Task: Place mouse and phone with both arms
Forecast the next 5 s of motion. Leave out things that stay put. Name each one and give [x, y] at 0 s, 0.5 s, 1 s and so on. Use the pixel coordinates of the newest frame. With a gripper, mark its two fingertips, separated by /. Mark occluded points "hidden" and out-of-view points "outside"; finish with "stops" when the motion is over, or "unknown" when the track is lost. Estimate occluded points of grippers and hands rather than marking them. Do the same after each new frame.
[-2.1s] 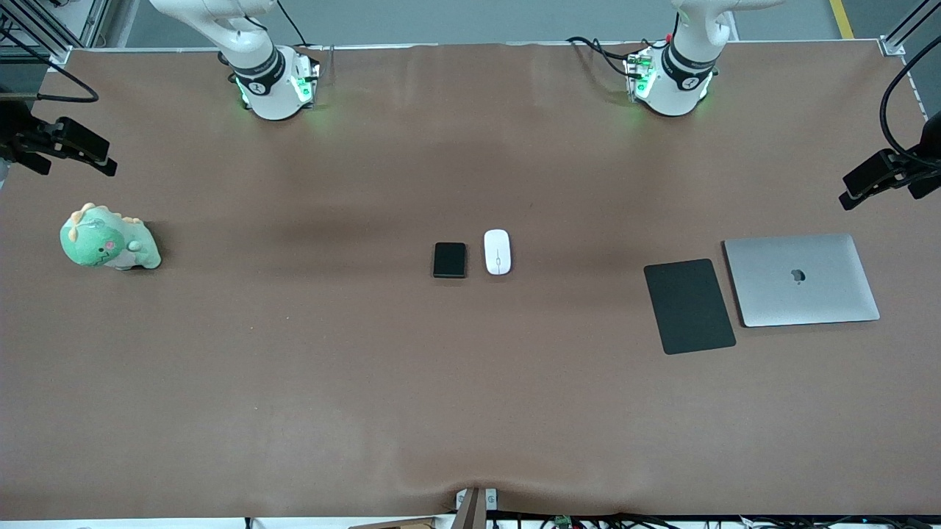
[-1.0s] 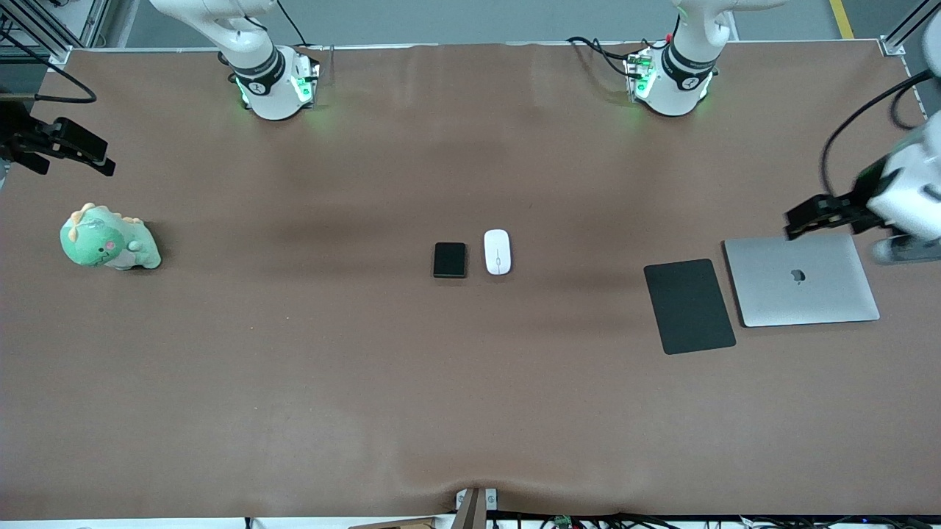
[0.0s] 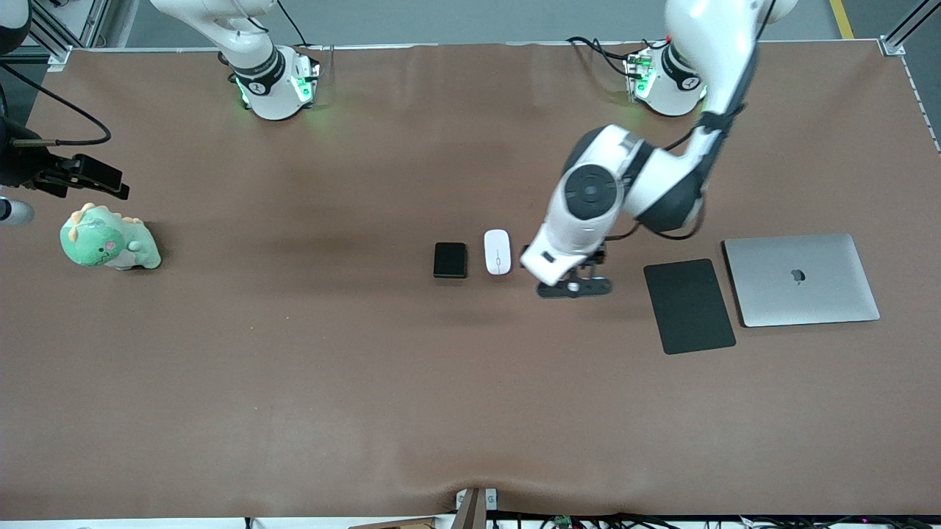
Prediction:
white computer mouse: [497, 251] hidden hidden hidden hidden hidden hidden [635, 301] [662, 300] [685, 300] [689, 305]
robot's left gripper: [533, 268]/[577, 265] [494, 270]/[533, 266] [486, 269]/[523, 264] [482, 260]/[519, 256] [482, 263]/[513, 258] [485, 263]/[508, 260] [524, 289]/[549, 285] [615, 317]/[641, 312] [657, 316]/[682, 310] [680, 313]/[705, 308] [680, 316]/[708, 312]
robot's right gripper: [70, 192]/[127, 194] [82, 201]/[137, 202] [121, 218]/[175, 215] [167, 229]/[218, 222] [206, 236]/[254, 231] [253, 234]/[302, 230] [306, 236]/[353, 234] [360, 237]/[405, 236] [402, 243]/[443, 245] [421, 255]/[459, 257] [423, 261]/[460, 263]

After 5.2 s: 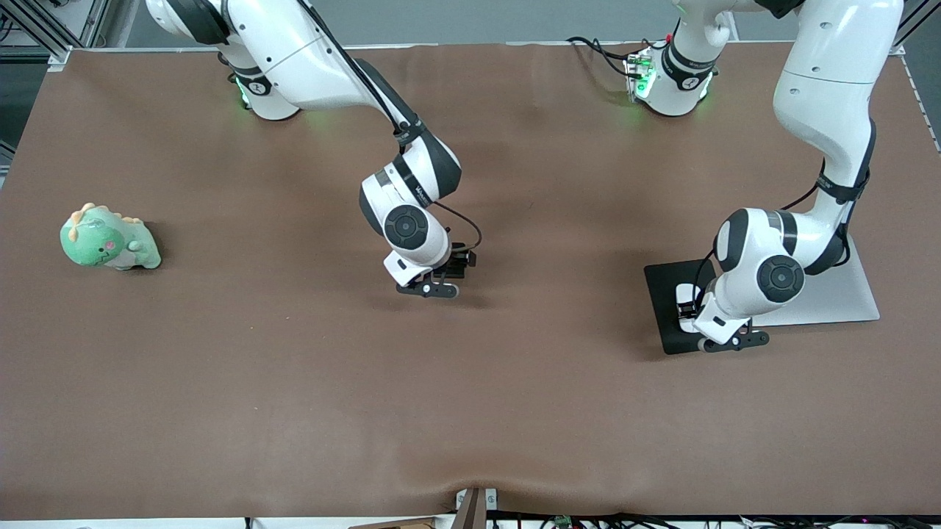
small black phone: [450, 260] [450, 260] [450, 260] [443, 265] [414, 278] [371, 290] [321, 292] [264, 281] [226, 271] [210, 264] [213, 257]
robot's left gripper: [675, 316]/[711, 311] [682, 323]/[723, 317] [746, 296]/[799, 288] [806, 236]/[870, 228] [827, 200]/[894, 192] [823, 188]/[889, 181] [841, 186]/[907, 177] [842, 184]/[908, 176] [841, 184]/[906, 176] stops
robot's right gripper: [428, 259]/[464, 262] [431, 258]/[467, 262] [437, 257]/[466, 260] [431, 259]/[461, 263] [400, 272]/[430, 279] [359, 287]/[389, 296] [308, 288]/[339, 295] [247, 278]/[278, 282] [207, 268]/[237, 271] [200, 260]/[228, 263] [201, 253]/[229, 256]

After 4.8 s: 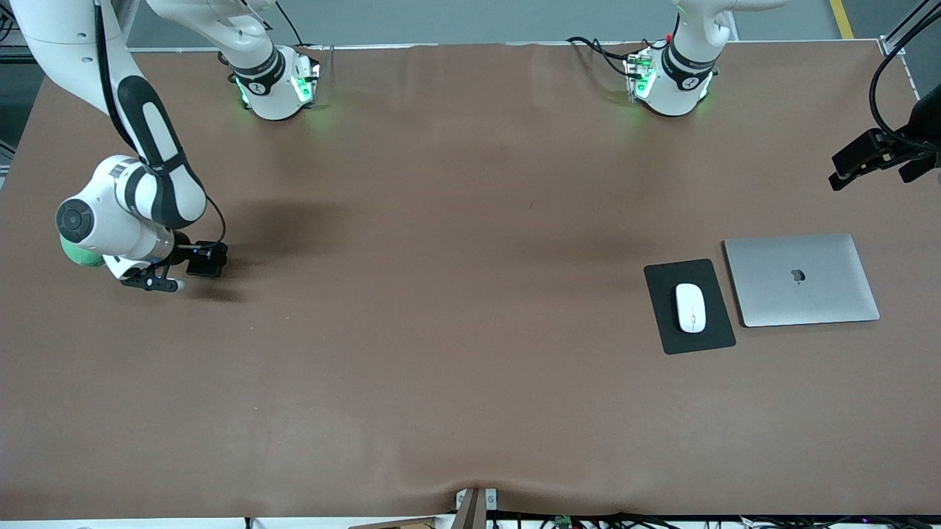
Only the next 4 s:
robot's right gripper: [195, 256]/[223, 259] [205, 253]/[233, 255] [200, 258]/[235, 260] [167, 285]/[207, 284] [126, 302]/[172, 299] [95, 307]/[145, 303] [57, 286]/[113, 281] [18, 238]/[77, 230] [28, 180]/[95, 176]

